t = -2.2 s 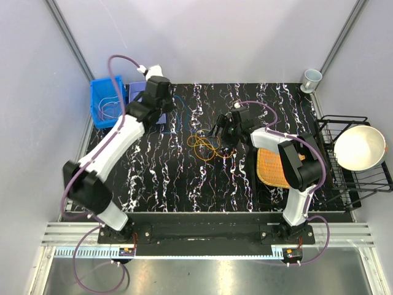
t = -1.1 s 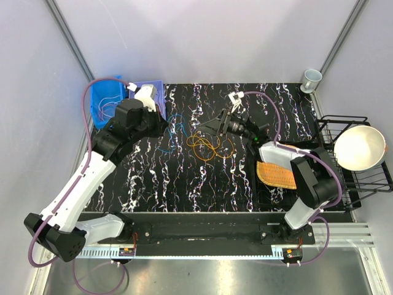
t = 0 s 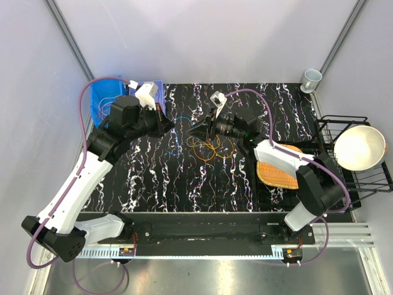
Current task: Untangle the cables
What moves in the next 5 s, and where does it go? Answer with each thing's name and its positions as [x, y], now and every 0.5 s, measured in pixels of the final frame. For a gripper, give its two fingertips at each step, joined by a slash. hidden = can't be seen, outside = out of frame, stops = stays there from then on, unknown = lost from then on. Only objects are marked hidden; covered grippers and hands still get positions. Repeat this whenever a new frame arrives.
blue cable: [179, 135] [178, 135] [192, 142] [192, 116] [171, 102] [152, 81] [149, 94] [148, 102] [147, 101] [147, 96] [149, 98]
orange cable: [209, 146] [209, 146] [208, 158] [210, 165] stops
robot's left gripper: [174, 124]/[174, 124] [168, 123]/[168, 123] [184, 132]/[184, 132] [179, 153]/[185, 153] [126, 159]/[148, 157] [106, 167]/[128, 162] [102, 167]/[124, 160] stops
robot's right gripper: [187, 132]/[190, 128] [190, 129]/[190, 129] [195, 115]/[195, 115] [196, 81]/[196, 81] [172, 67]/[172, 67] [154, 55]/[154, 55] [145, 73]/[145, 73] [148, 85]/[148, 85] [150, 90]/[150, 90] [146, 65]/[146, 65] [156, 75]/[156, 75]

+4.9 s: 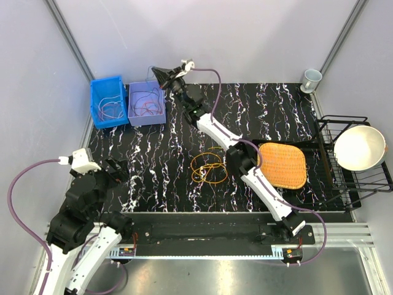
blue cable: [149, 95] [149, 103] [148, 105] stops
orange cable: [210, 166] [210, 166] [210, 166] [210, 166] [210, 166] [210, 166] [210, 166] [210, 166] [210, 166] [209, 165] [205, 155]
robot's left gripper: [103, 167]/[126, 160] [103, 167]/[126, 160] [104, 167]/[126, 160] [104, 167]/[127, 160] [128, 160]/[149, 156] [163, 158]/[182, 159] [193, 161]/[211, 168] [199, 163]/[214, 170] [199, 166]/[211, 172] [206, 168]/[206, 168] [200, 151]/[200, 151]
robot's right gripper: [152, 69]/[152, 69] [159, 80]/[159, 80] [148, 96]/[161, 93] [153, 91]/[169, 87] [182, 106]/[201, 101] [230, 117]/[247, 121] [225, 127]/[241, 132] [224, 127]/[240, 133] [222, 128]/[238, 134] [221, 129]/[237, 135] [220, 129]/[236, 135]

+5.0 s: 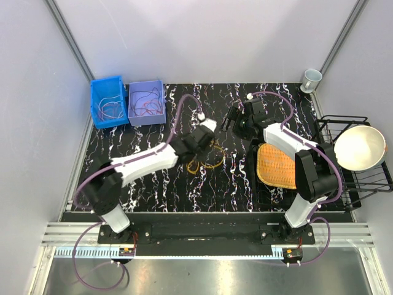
orange cable: [206, 156] [185, 128] [166, 127] [163, 127] [175, 133] [141, 103] [109, 91] [105, 86] [109, 93] [110, 101] [111, 107]
robot's left gripper: [201, 153]/[201, 153] [179, 127]/[179, 127] [160, 127]/[160, 127] [155, 124]/[155, 124] [169, 130]/[169, 130] [136, 99]/[136, 99] [99, 85]/[99, 85] [94, 76]/[94, 76] [101, 86]/[101, 86] [103, 94]/[104, 94] [99, 108]/[112, 95]
robot's right gripper: [220, 129]/[236, 135] [220, 128]/[235, 135] [219, 129]/[234, 135] [219, 129]/[234, 135] [218, 129]/[233, 135] [218, 129]/[233, 135] [216, 128]/[231, 135] [215, 129]/[229, 136] stops

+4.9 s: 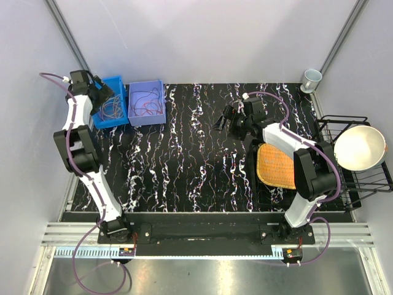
orange cable: [111, 107] [111, 107] [111, 107] [114, 108] [120, 108] [120, 109] hidden [120, 109] stops
blue plastic bin: [109, 102] [109, 102] [108, 102] [111, 103] [116, 103] stops
robot's left gripper: [99, 109]/[112, 95] [110, 100]/[125, 91] [115, 106]/[121, 104] [119, 107]/[121, 106] [131, 107]/[132, 107] [122, 110]/[139, 110] [127, 108]/[149, 106] [131, 163]/[153, 161] [131, 159]/[153, 156] stops
robot's right gripper: [212, 129]/[226, 136] [212, 129]/[226, 136] [212, 129]/[226, 135] [211, 129]/[225, 136] [211, 129]/[225, 136] [211, 129]/[225, 135] [211, 128]/[225, 135] [209, 128]/[223, 135] [205, 119]/[222, 118] [225, 116]/[245, 117] [250, 119]/[272, 123]

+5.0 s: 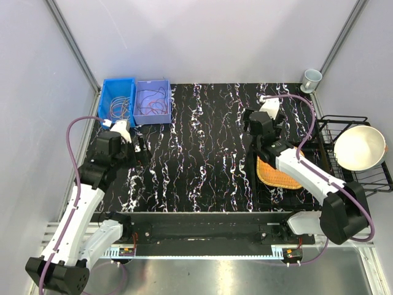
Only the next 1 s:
robot's right gripper: [251, 120]/[272, 124] [267, 128]/[288, 130] [275, 133]/[294, 137]

